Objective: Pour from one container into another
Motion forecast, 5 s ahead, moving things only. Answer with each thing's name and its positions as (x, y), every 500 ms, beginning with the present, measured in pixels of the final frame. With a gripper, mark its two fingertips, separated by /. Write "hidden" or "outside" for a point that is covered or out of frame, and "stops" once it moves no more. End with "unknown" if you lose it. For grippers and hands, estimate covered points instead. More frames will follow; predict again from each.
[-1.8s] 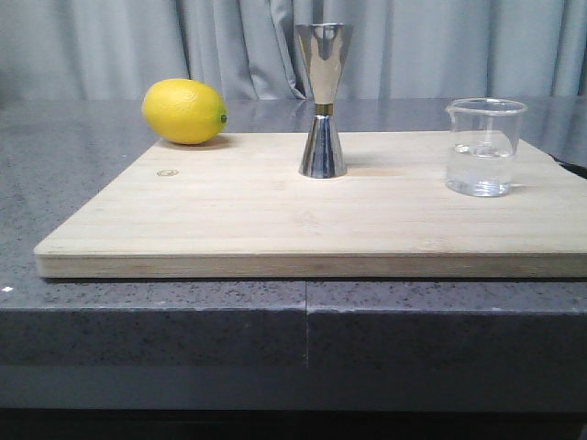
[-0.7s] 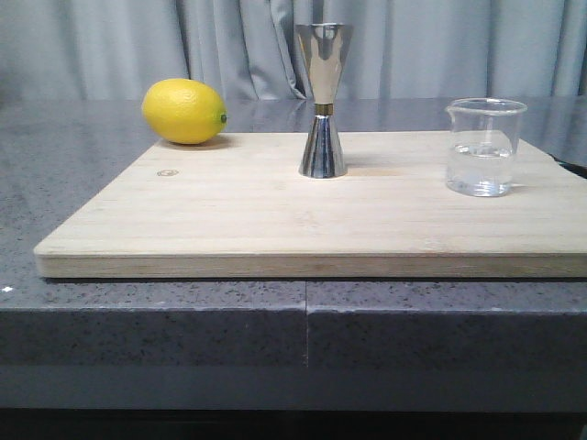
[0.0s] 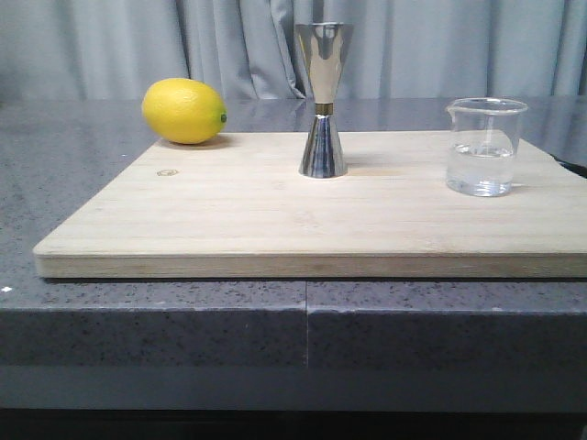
robot's left gripper: outside outside outside outside (201, 55)/(263, 59) (277, 66)/(334, 65) (320, 94)/(375, 93) (326, 95)/(379, 93) (326, 87)/(374, 84) (336, 112)/(383, 110) (345, 104)/(386, 102)
robot's right gripper: outside outside outside outside outside (549, 83)/outside (551, 98)/outside (548, 141)/outside (504, 167)/(577, 158) (494, 159)/(566, 150) (504, 172)/(577, 162)

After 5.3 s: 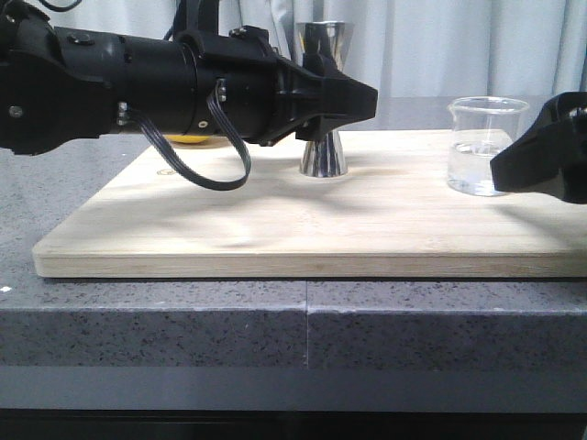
steel double-cone jigger: (324, 100) (329, 98) (331, 98) (333, 99) (336, 97) (345, 90) (353, 82) (359, 77) (359, 77) (362, 80) (368, 82)
small clear glass beaker: (483, 147) (483, 147) (483, 147) (483, 147) (483, 147) (483, 147) (483, 147) (485, 146) (491, 145) (479, 130) (468, 79)
robot's left gripper: (349, 104)/(381, 103) (357, 105)/(371, 105) (360, 107)/(372, 107) (363, 108)/(375, 108) (367, 100)/(379, 100) (376, 105)/(388, 104) (388, 82)/(400, 82) (390, 82)/(402, 82) (390, 82)/(402, 82) (394, 88)/(406, 88) (400, 96)/(412, 96)
robot's right gripper: (503, 168)/(577, 158) (483, 189)/(555, 177) (455, 177)/(525, 165) (450, 149)/(521, 138) (443, 142)/(514, 131) (443, 135)/(514, 125) (438, 138)/(508, 127) (437, 143)/(506, 132) (450, 140)/(494, 133) (442, 130)/(485, 122) (414, 41)/(457, 29)

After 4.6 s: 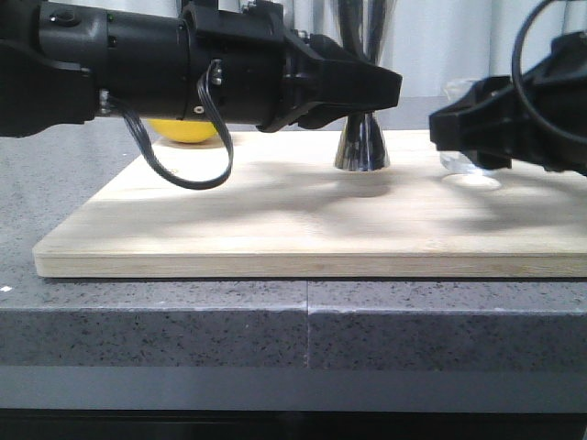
steel double-cone jigger: (363, 81) (369, 82) (375, 85) (381, 92) (386, 96) stops
small clear glass beaker: (476, 126) (466, 67) (461, 13) hidden hidden hidden hidden hidden hidden hidden hidden
robot's left gripper: (394, 90)/(406, 89) (402, 93)/(413, 93) (407, 96)/(418, 97) (412, 110)/(423, 111) (418, 110)/(429, 111) (422, 107)/(433, 108) stops
robot's right gripper: (433, 121)/(476, 112) (412, 29)/(454, 17) outside outside outside outside outside outside outside outside outside

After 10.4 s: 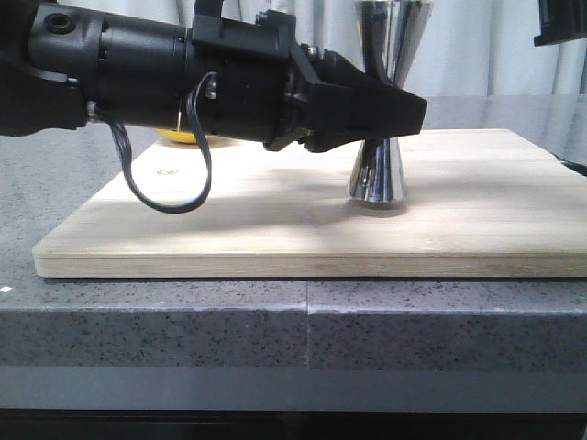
small clear glass beaker: hidden hidden hidden hidden hidden (509, 48) (483, 96) (475, 112) (472, 112) stops
robot's right gripper: outside outside outside outside outside (471, 58)/(509, 41) (451, 98)/(487, 87) (443, 110)/(480, 100) (441, 112)/(477, 102) (438, 116)/(473, 105) (435, 116)/(472, 104)

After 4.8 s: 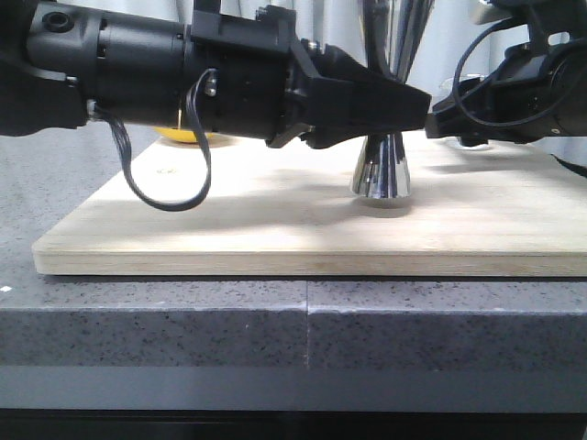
steel double-cone jigger: (388, 95) (385, 101) (385, 101) (347, 88) (316, 74) (309, 64) (304, 83) (297, 96) (289, 100) stops
robot's left gripper: (423, 108)/(434, 109) (419, 114)/(430, 115) (419, 114)/(430, 115) (403, 111)/(414, 112) (340, 68)/(349, 67) (337, 65)/(345, 66) (329, 82)/(337, 83) (328, 109)/(335, 111) (315, 107)/(322, 109) (316, 109)/(323, 111) (310, 109)/(332, 114)
robot's right gripper: (437, 116)/(473, 105) (428, 123)/(477, 107) (433, 74)/(486, 58) outside outside outside stops

